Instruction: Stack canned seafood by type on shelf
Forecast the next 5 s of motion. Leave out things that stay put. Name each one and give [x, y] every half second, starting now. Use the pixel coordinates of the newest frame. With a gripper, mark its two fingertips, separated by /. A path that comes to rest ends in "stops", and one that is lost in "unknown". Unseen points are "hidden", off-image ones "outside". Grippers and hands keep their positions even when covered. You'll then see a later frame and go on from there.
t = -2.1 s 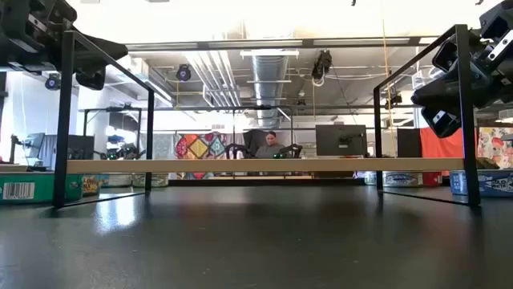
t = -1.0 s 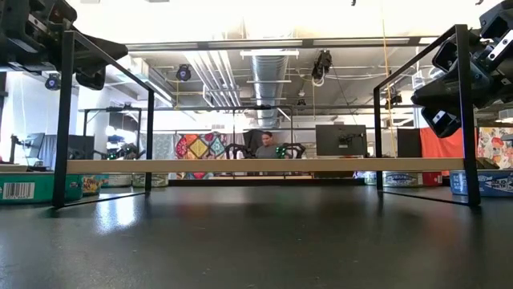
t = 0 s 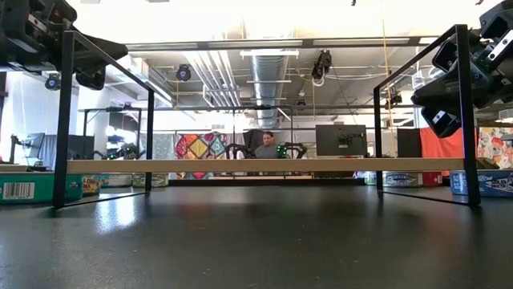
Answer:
left gripper: [127, 51]/[125, 48] [127, 51]/[125, 48] [127, 51]/[125, 48] [127, 51]/[125, 48] [127, 51]/[125, 48] [127, 51]/[125, 48] [127, 51]/[125, 48] [124, 33]/[122, 31] [125, 34]/[122, 32] [139, 94]/[146, 88] [146, 138]/[163, 131]
right gripper: [412, 99]/[414, 96] [408, 95]/[410, 92] [403, 91]/[406, 87] [404, 94]/[406, 90] [422, 125]/[424, 123] [410, 112]/[413, 111] [358, 86]/[361, 85] [305, 63]/[309, 64] [289, 57]/[294, 58] [282, 44]/[287, 46] [282, 23]/[286, 26]

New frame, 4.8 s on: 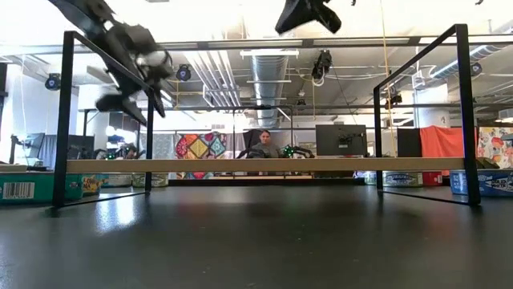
green-label tuna can: [150, 179] [150, 179] [150, 179] [187, 180] [210, 180] [211, 180] [211, 180] [211, 180] [211, 180] [226, 180] [242, 180]
left gripper: [147, 124]/[163, 116] [144, 157]/[161, 152] [137, 173]/[154, 171] [182, 171]/[196, 168] [206, 157]/[218, 153] [201, 127]/[209, 120] [200, 144]/[204, 139] [179, 167]/[182, 163] [187, 183]/[190, 179] [212, 184]/[214, 180] [231, 177]/[229, 174]
right gripper: [276, 30]/[280, 33] [291, 14]/[295, 17] [303, 19]/[308, 22] [308, 23]/[313, 26] [312, 26]/[317, 29] [314, 30]/[319, 32] [309, 35]/[313, 39] [299, 65]/[306, 67] [295, 88]/[307, 96] [292, 89]/[304, 97] [281, 110]/[295, 117]

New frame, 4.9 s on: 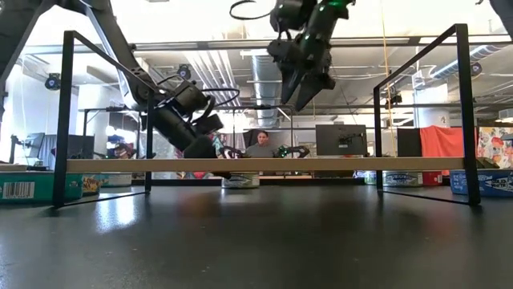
green-label tuna can: [240, 180] [247, 180] [251, 181] [248, 181] [246, 180] [244, 180] [243, 179] [243, 179] [244, 178] [252, 166] [260, 146]
left gripper: [229, 177]/[228, 174] [236, 177]/[234, 174] [240, 178]/[238, 175] [239, 181]/[237, 177] [238, 182]/[235, 178] [236, 182]/[233, 178] [236, 181]/[232, 177] [240, 182]/[232, 178] [245, 180]/[233, 177] [250, 169]/[238, 169] [258, 145]/[240, 149]
right gripper: [284, 103]/[297, 111] [270, 138]/[285, 142] [258, 165]/[275, 166] [254, 170]/[273, 171] [260, 173]/[278, 176] [265, 175]/[282, 180] [263, 174]/[280, 179] [263, 174]/[279, 179] [264, 169]/[279, 174] [264, 154]/[279, 160] [272, 118]/[288, 125]

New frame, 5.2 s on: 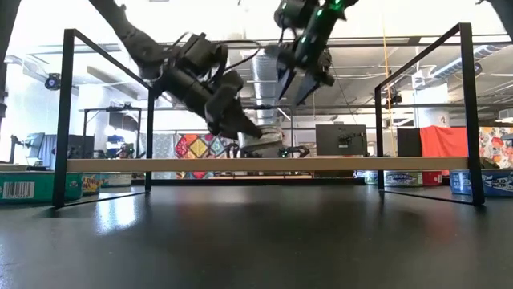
green-label tuna can: [261, 139] [281, 128] [310, 131] [308, 140] [298, 149] [296, 149] [296, 149] [312, 149] [334, 149] [350, 149] [351, 149]
left gripper: [261, 135]/[239, 139] [287, 124]/[261, 132] [316, 128]/[289, 136] [311, 139]/[286, 142] [297, 152]/[274, 149] [288, 151]/[271, 149] [267, 94]/[257, 105] [227, 35]/[216, 47] [196, 14]/[189, 15] [204, 1]/[193, 15] [216, 6]/[204, 25]
right gripper: [278, 100]/[294, 106] [346, 67]/[349, 70] [331, 91]/[334, 93] [311, 113]/[314, 116] [290, 136]/[293, 138] [294, 138]/[299, 141] [308, 139]/[312, 141] [318, 139]/[323, 141] [323, 140]/[328, 142] [342, 140]/[346, 143] [316, 97]/[320, 100]

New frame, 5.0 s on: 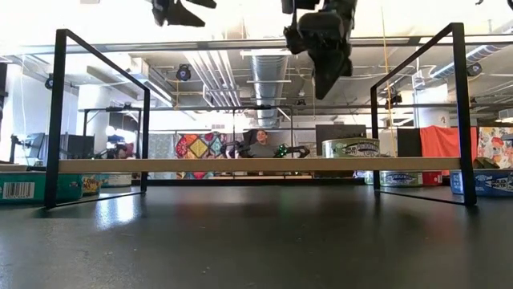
silver and blue tuna can: [402, 178] [402, 178] [402, 178] [394, 178] [351, 179] [320, 179] [307, 179] [295, 179] [281, 179] [266, 180] [253, 180]
left gripper: [216, 6]/[204, 25] [226, 35]/[218, 52] [236, 65]/[231, 79] [246, 89]/[244, 101] [254, 91]/[251, 103] [259, 103]/[256, 113] [262, 130]/[258, 136] [264, 158]/[259, 158] [258, 167]/[253, 166] [246, 165]/[241, 163] [239, 177]/[235, 172]
right gripper: [316, 97]/[320, 100] [348, 124]/[353, 125] [379, 150]/[387, 151] [396, 171]/[406, 172] [355, 169]/[365, 171] [326, 169]/[337, 172] [317, 172]/[327, 176] [309, 174]/[317, 180] [299, 175]/[306, 181] [287, 176]/[294, 181] [274, 175]/[281, 177]

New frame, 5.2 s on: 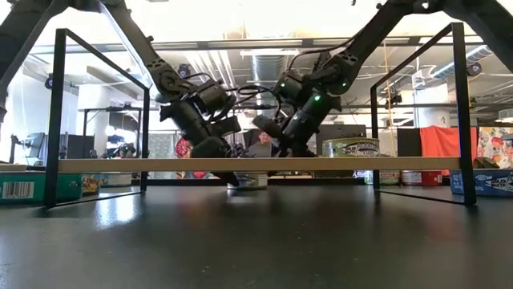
silver and blue tuna can: [248, 181] [250, 179] [253, 178] [253, 179] [257, 179] [263, 155] [269, 118] [272, 101] [273, 88] [275, 96] [286, 102]
left gripper: [237, 185]/[233, 179] [241, 182]/[235, 177] [245, 180]/[238, 175] [247, 183]/[238, 177] [254, 183]/[242, 177] [261, 158]/[247, 154] [266, 120]/[250, 119] [272, 97]/[252, 105] [276, 80]/[253, 96] [278, 90]/[253, 105] [289, 96]/[264, 112]
right gripper: [269, 173]/[276, 174] [273, 173]/[280, 175] [277, 173]/[285, 175] [275, 176]/[281, 179] [277, 177]/[283, 180] [296, 148]/[301, 151] [323, 100]/[326, 103] [341, 58]/[344, 61] [351, 22]/[354, 25] [325, 14]/[327, 17] [289, 15]/[293, 19]

